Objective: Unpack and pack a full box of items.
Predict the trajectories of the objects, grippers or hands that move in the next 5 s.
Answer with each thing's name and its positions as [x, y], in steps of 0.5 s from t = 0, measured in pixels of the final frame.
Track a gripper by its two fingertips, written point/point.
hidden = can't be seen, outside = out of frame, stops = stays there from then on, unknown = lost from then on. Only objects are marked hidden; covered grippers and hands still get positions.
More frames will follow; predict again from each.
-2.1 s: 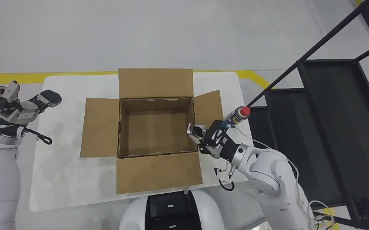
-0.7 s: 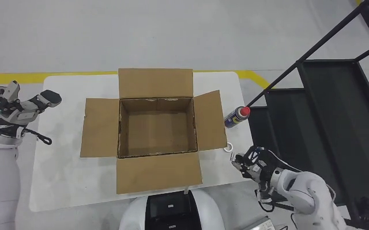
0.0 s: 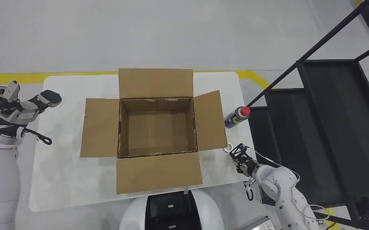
small metal part: [234, 159] [234, 159] [234, 159] [234, 159] [235, 158] [238, 153] [235, 134] [201, 125] [169, 126] [160, 128] [148, 124]
robot's right gripper: [234, 160]/[236, 159] [226, 166]/[242, 155] [233, 176]/[252, 157] [225, 172]/[245, 154] [230, 164]/[237, 158] [237, 156]/[239, 155] [238, 135]/[239, 134] [197, 128]/[198, 126] [166, 131]/[167, 130] [168, 141]/[185, 114] [223, 156]/[244, 128]

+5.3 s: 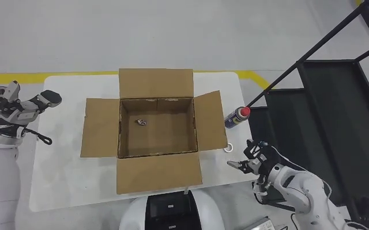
white tape roll: [228, 147] [228, 147] [228, 147] [229, 147] [231, 146] [234, 139] [220, 116] [173, 122] [151, 118] [149, 116] [149, 116]
robot's right gripper: [226, 163]/[248, 141] [226, 154]/[242, 144] [227, 149]/[237, 145] [226, 147]/[235, 144] [230, 143]/[231, 143] [241, 136]/[241, 136] [219, 108]/[219, 107] [169, 118]/[169, 117] [156, 131]/[176, 108] [214, 129]/[241, 105] [220, 127]/[248, 105]

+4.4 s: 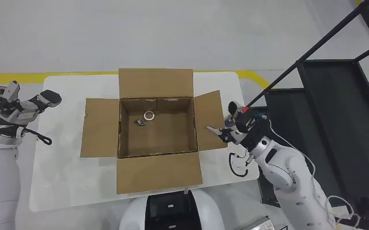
blue spray can with red cap: [236, 117] [236, 117] [236, 117] [236, 117] [236, 116] [236, 115] [218, 112] [194, 108] [174, 109] [166, 122] [166, 135]
robot's left gripper: [57, 91]/[12, 83] [57, 91]/[12, 83] [57, 91]/[12, 83] [57, 91]/[12, 83] [57, 91]/[12, 83] [57, 91]/[12, 83] [57, 91]/[12, 83] [57, 91]/[12, 83] [57, 91]/[12, 83] [57, 91]/[12, 83] [64, 96]/[43, 82]
robot's right gripper: [204, 129]/[230, 103] [218, 129]/[245, 106] [237, 127]/[264, 112] [225, 132]/[250, 119] [225, 122]/[249, 113] [227, 115]/[244, 110] [242, 104]/[257, 100] [203, 102]/[219, 86] [166, 117]/[174, 101] [165, 127]/[173, 103] [157, 146]/[171, 111]

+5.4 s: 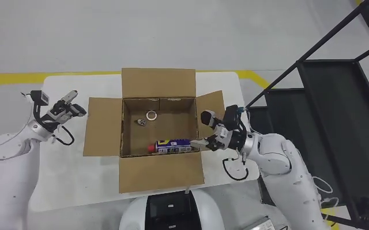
cardboard box: [160, 128] [160, 128] [160, 128] [160, 128] [160, 128] [160, 128] [160, 128] [159, 125] [158, 120] [158, 123] [157, 126]
robot's left gripper: [84, 106]/[74, 91] [104, 100]/[83, 87] [130, 109]/[118, 97] [134, 115]/[127, 103] [132, 118]/[130, 109] [112, 90]/[92, 78] [100, 67]/[86, 51] [115, 70]/[102, 48] [120, 75]/[99, 52] [116, 71]/[102, 52] [118, 71]/[105, 53]
robot's right gripper: [189, 145]/[201, 114] [239, 122]/[243, 107] [223, 133]/[221, 123] [198, 149]/[196, 133] [179, 154]/[188, 136] [207, 160]/[214, 144] [202, 183]/[205, 166] [204, 192]/[200, 170] [206, 187]/[199, 163] [207, 178]/[199, 154] [208, 160]/[206, 141]

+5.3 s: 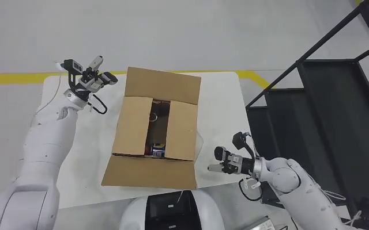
cardboard box: [157, 128] [157, 126] [158, 121] [157, 128] [157, 128] [157, 123] [158, 118] stops
robot's left gripper: [116, 73]/[99, 57] [108, 71]/[92, 55] [113, 72]/[99, 57] [112, 74]/[99, 62] [108, 75]/[94, 65] [107, 76]/[92, 66] [111, 78]/[96, 67] [111, 78]/[96, 67] [120, 79]/[108, 71] [122, 68]/[120, 68] [125, 72]/[131, 75]
robot's right gripper: [208, 168]/[215, 151] [195, 202]/[191, 180] [206, 163]/[199, 150] [201, 161]/[210, 144] [191, 206]/[191, 182] [188, 188]/[184, 170] [183, 160]/[191, 144] stops

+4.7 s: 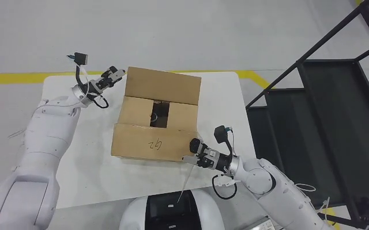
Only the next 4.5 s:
cardboard box: [158, 118] [159, 118] [160, 121] [161, 125] [161, 130] stops
robot's left gripper: [121, 70]/[124, 73] [129, 74]/[136, 77] [132, 73]/[133, 74] [131, 82]/[126, 87] [132, 94]/[123, 98] [126, 108]/[114, 106] [128, 100]/[104, 97] [139, 110]/[129, 106] [135, 108]/[120, 102] [135, 115]/[126, 111]
robot's right gripper: [182, 159]/[191, 142] [182, 159]/[191, 142] [182, 159]/[191, 142] [182, 159]/[191, 142] [182, 159]/[191, 142] [182, 159]/[191, 142] [182, 159]/[191, 142] [186, 171]/[192, 150] [187, 179]/[190, 159] [185, 177]/[190, 158]

